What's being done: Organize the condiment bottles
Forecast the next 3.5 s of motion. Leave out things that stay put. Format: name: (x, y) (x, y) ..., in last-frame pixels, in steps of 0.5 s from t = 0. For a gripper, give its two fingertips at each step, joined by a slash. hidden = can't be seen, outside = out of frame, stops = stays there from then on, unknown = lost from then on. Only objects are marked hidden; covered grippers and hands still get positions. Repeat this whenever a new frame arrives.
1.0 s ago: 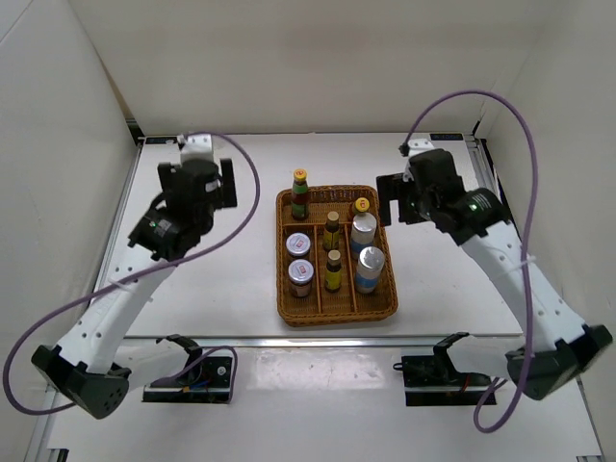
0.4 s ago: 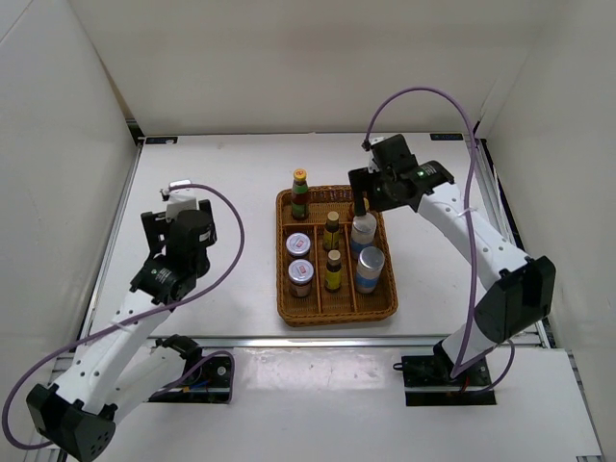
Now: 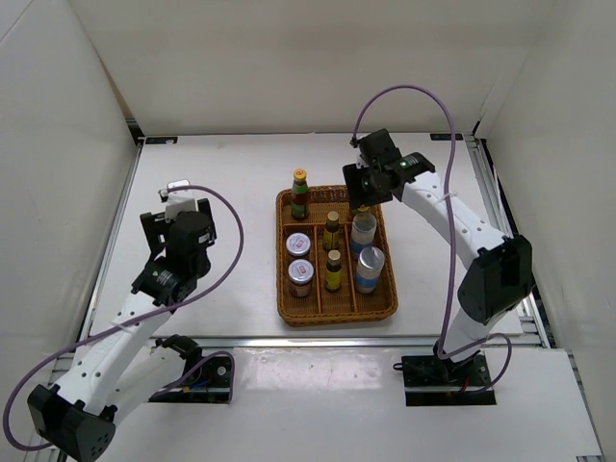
yellow-capped sauce bottle: (358, 211) (360, 210) (358, 199) (354, 196) stops
robot's right gripper: (351, 205)/(370, 201) (356, 203)/(368, 200) (351, 185)/(363, 182) (347, 181)/(359, 178) (343, 180)/(354, 178) (335, 178)/(362, 172) (337, 175)/(369, 168) (360, 163)/(396, 156)

